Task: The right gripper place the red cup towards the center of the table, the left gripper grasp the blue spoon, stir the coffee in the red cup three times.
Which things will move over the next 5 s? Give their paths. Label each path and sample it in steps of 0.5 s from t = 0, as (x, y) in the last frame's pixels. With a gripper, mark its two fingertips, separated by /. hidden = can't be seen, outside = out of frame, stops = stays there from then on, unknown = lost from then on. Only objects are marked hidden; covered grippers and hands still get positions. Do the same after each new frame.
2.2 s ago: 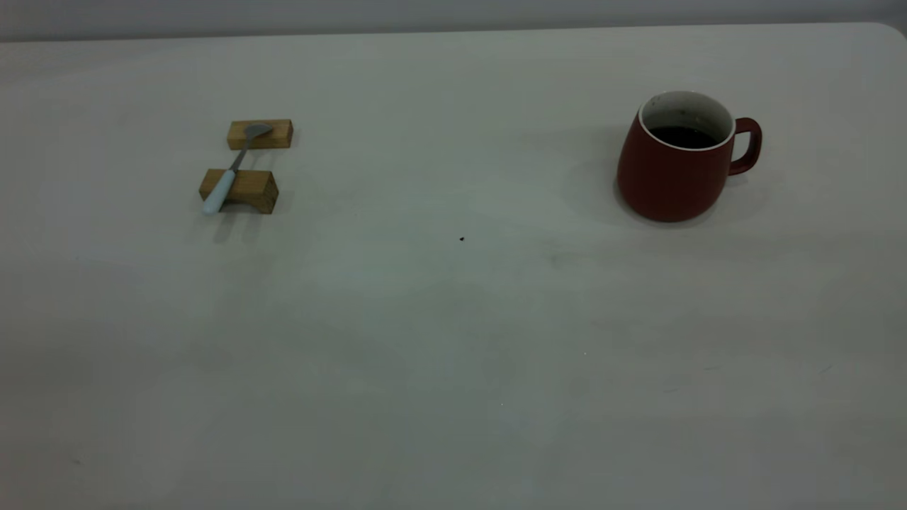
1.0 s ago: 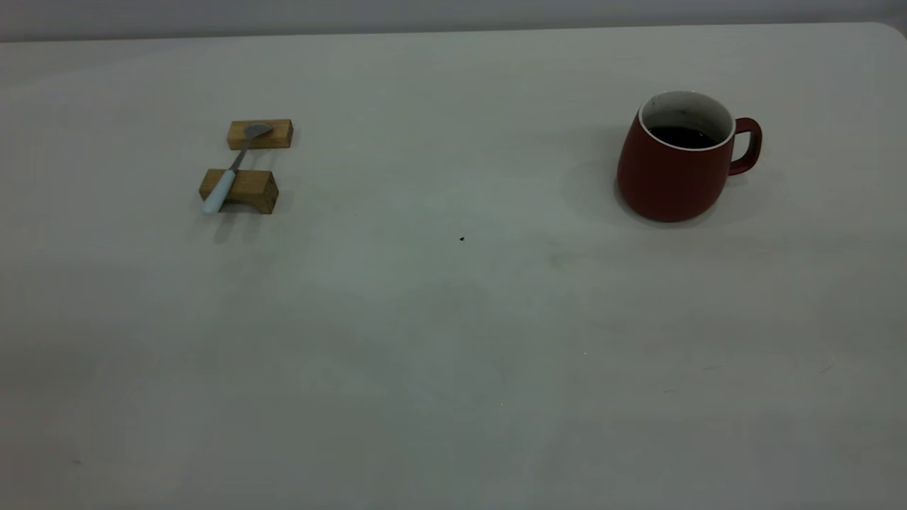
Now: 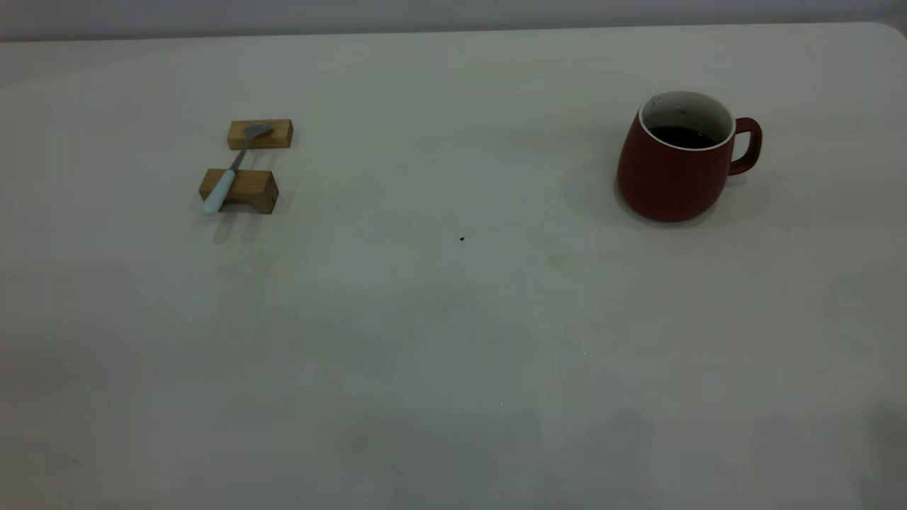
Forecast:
red cup: (680, 156) (680, 156) (680, 156) (678, 156) (668, 157) (631, 159) (564, 164) (503, 169) (494, 170) stops
robot's right gripper: outside outside (847, 88)/(882, 31) (773, 162)/(774, 110) (746, 162)/(740, 112) (685, 176)/(678, 130) (604, 183)/(605, 139) (541, 188)/(551, 145) (524, 173)/(541, 134) outside outside

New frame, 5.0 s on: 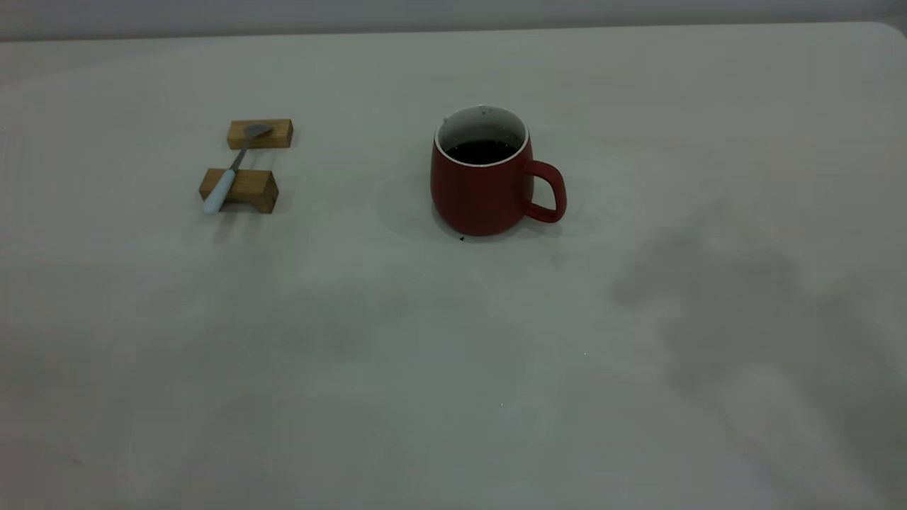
blue-handled spoon: (235, 169) (235, 169) (235, 169) (235, 169) (235, 169) (235, 169) (235, 169) (235, 169) (235, 169) (235, 169) (231, 137)
robot's left gripper: outside outside outside outside outside outside outside outside (117, 135)/(179, 132) (176, 205)/(233, 208) (217, 218)/(230, 219)

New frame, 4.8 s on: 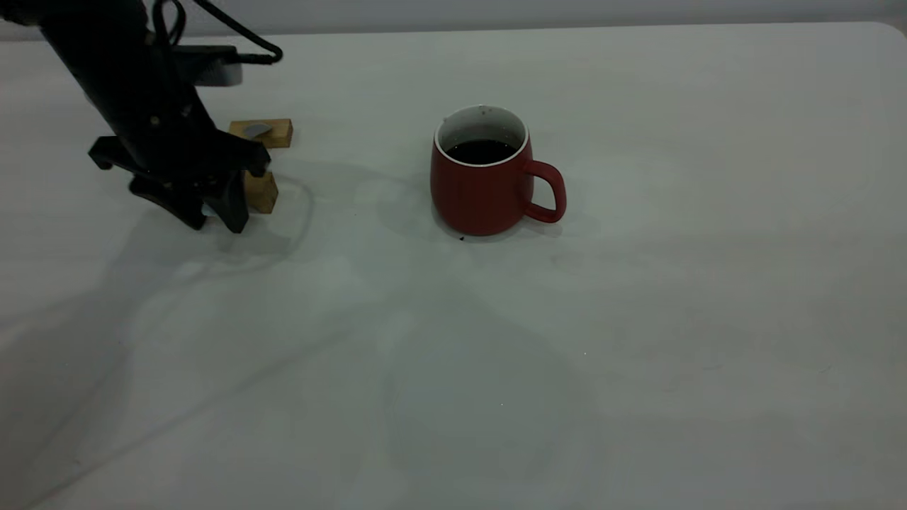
blue-handled spoon: (235, 169) (229, 93) (315, 84) (401, 74) (468, 76) (477, 117) (484, 137) (480, 133) (478, 136) (461, 140) (473, 137)
robot's left gripper: (202, 220)/(242, 223) (202, 122)/(217, 121) outside outside (500, 6)/outside (500, 62)/(498, 52) (513, 70)/(512, 63) (493, 70)/(492, 58) (501, 65)/(501, 58) (467, 75)/(467, 65) (513, 74)/(513, 65)

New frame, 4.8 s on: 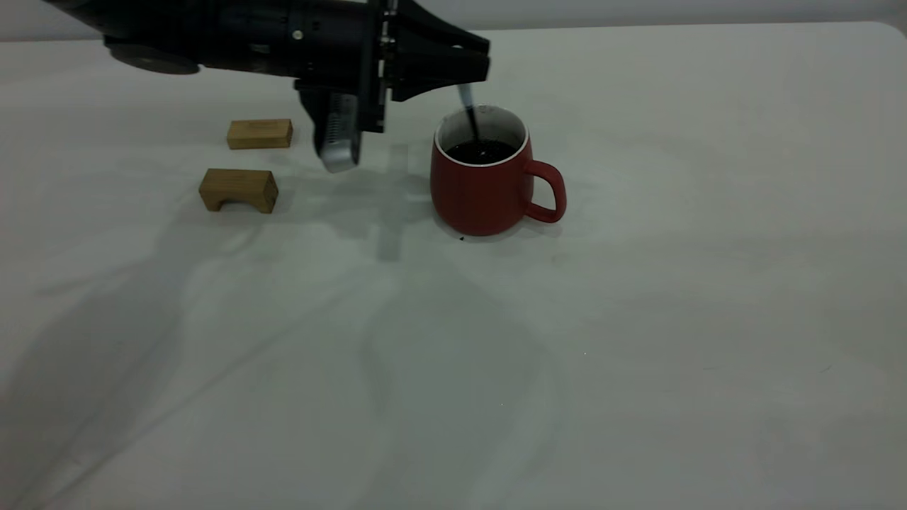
blue-handled spoon: (473, 129) (472, 147) (470, 147) (468, 146) (465, 152) (462, 157) stops
robot's left gripper: (490, 67)/(490, 57) (500, 88)/(501, 82) (487, 78)/(488, 69) (491, 89)/(494, 74) (423, 142)/(454, 98) outside outside outside outside outside outside

